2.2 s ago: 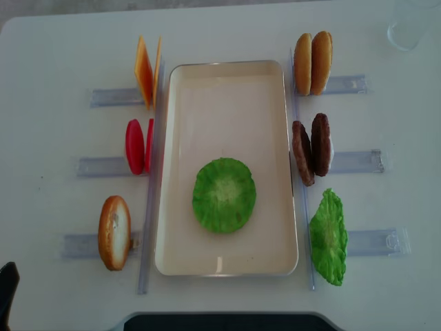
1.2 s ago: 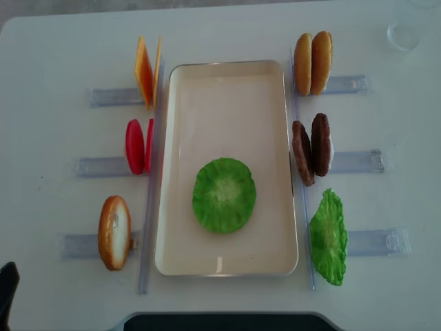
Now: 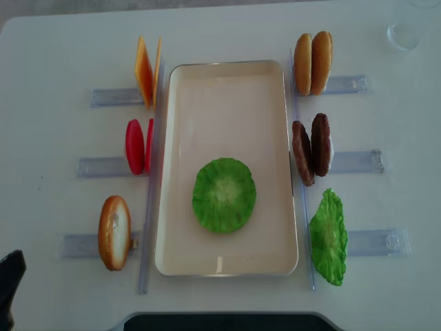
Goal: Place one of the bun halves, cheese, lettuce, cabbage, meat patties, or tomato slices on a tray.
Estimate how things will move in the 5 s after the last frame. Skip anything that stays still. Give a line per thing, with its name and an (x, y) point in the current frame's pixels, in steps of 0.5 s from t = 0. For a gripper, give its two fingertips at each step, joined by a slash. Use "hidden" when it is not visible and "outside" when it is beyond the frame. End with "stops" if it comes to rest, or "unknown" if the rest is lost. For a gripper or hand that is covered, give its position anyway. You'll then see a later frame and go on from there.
black robot gripper: (0, 241)/(20, 251) (0, 167)/(5, 171) (0, 128)/(23, 126) (0, 103)/(37, 97) (10, 109)/(46, 103) (59, 115)/(97, 110) (118, 130)/(154, 128) (130, 140)/(165, 138) (129, 136)/(164, 135) (135, 141)/(168, 141) (139, 150)/(171, 150)

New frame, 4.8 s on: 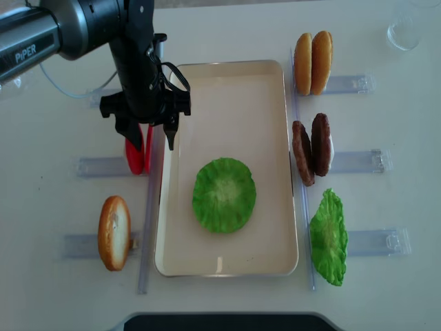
red tomato slice: (149, 146) (149, 146) (149, 146) (149, 139) (150, 131) (151, 122) (164, 97) (142, 129) (148, 154) (200, 160) (232, 167)
black robot gripper: (139, 151)/(172, 150) (138, 150)/(170, 149) (137, 147)/(169, 147) (140, 139)/(164, 140) (144, 131)/(159, 131) (148, 121)/(154, 122) (157, 95)/(164, 95) (133, 130)/(139, 130) (137, 155)/(144, 154) (187, 160)/(194, 158) (219, 167)/(225, 165)

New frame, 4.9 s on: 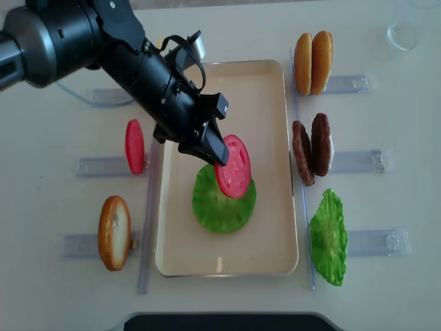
red tomato slice: (232, 166) (232, 170) (232, 174) (230, 180) (231, 177) (231, 176) (231, 174) (236, 179) (237, 177) (235, 178) (233, 179)
black robot gripper: (219, 166)/(225, 164) (219, 169)/(225, 167) (218, 173)/(225, 171) (217, 179)/(223, 177) (218, 177)/(224, 175) (218, 176)/(224, 174) (218, 174)/(225, 172) (223, 179)/(229, 177) (224, 177)/(230, 175) (222, 178)/(228, 176) (220, 179)/(226, 177)

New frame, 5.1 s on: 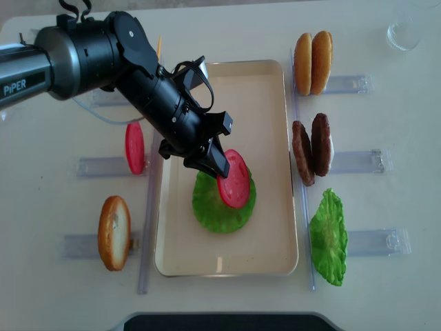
red tomato slice: (233, 179) (230, 183) (226, 190) stops
black robot gripper: (220, 179)/(226, 177) (212, 186)/(230, 180) (197, 200)/(219, 193) (186, 202)/(211, 196) (161, 103)/(189, 101) (118, 77)/(153, 73) (54, 70)/(90, 65) (18, 72)/(55, 68) outside outside outside

